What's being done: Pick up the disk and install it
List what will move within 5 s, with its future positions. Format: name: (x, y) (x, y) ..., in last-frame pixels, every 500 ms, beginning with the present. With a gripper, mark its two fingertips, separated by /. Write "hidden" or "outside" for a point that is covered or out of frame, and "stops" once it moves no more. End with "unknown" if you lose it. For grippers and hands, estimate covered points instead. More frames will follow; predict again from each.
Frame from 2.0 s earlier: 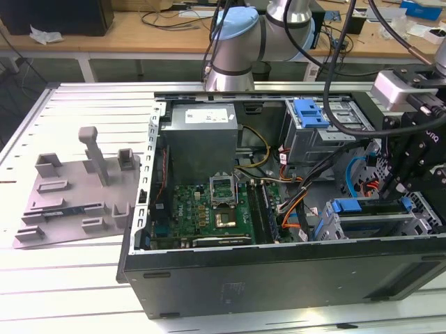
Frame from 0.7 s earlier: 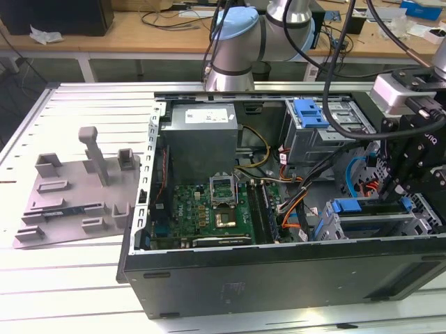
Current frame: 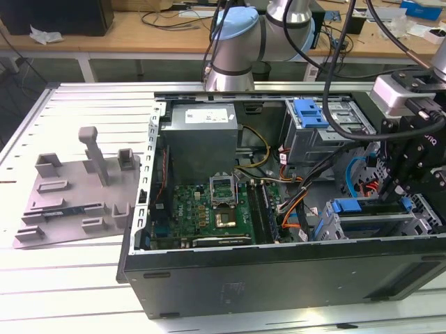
gripper: (386, 193)/(388, 197) (385, 194)/(388, 198) (385, 194)/(388, 198) (385, 195)/(387, 199) (385, 195)/(387, 199) (383, 194)/(388, 201) (382, 190)/(392, 204) (384, 185)/(394, 198) (386, 179)/(397, 192) (390, 174)/(401, 186) (391, 171)/(403, 184)

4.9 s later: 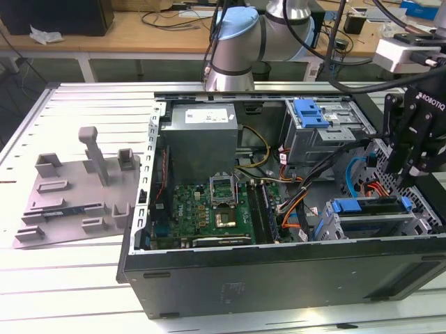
gripper: (391, 171)/(403, 184) (391, 171)/(404, 184) (391, 171)/(404, 184) (391, 171)/(404, 184) (388, 165)/(400, 176) (384, 158)/(396, 168) (382, 154)/(395, 162) (381, 151)/(394, 158) (378, 150)/(391, 156) (372, 150)/(384, 156) (369, 152)/(381, 158)

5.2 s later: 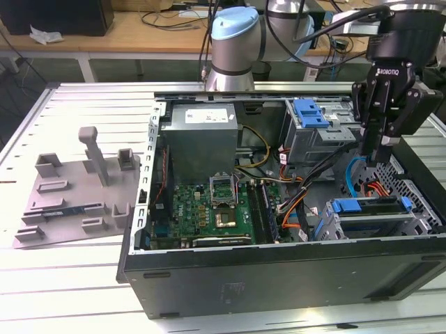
gripper: (368, 153)/(380, 159) (367, 156)/(378, 162) (366, 156)/(377, 162) (365, 155)/(377, 161) (365, 155)/(376, 161) (364, 156)/(376, 161) (364, 156)/(375, 162) (366, 158)/(372, 161) (367, 160)/(370, 161) (367, 160)/(370, 161) (371, 167)/(373, 168)

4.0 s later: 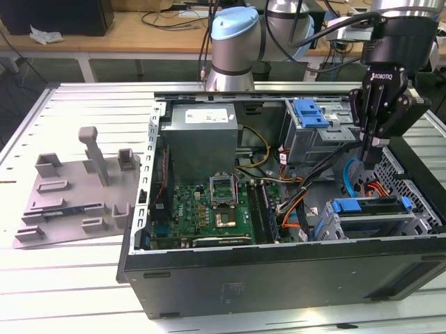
blue SATA data cable: (355, 171) (355, 173) (355, 175) (355, 177) (355, 178) (355, 179) stops
gripper: (367, 160)/(370, 161) (367, 160)/(370, 161) (371, 167)/(373, 168) (371, 172)/(373, 174) (371, 175)/(373, 177) (372, 179)/(375, 182) (372, 182)/(375, 185) (372, 184)/(375, 186) (373, 185)/(375, 188) stops

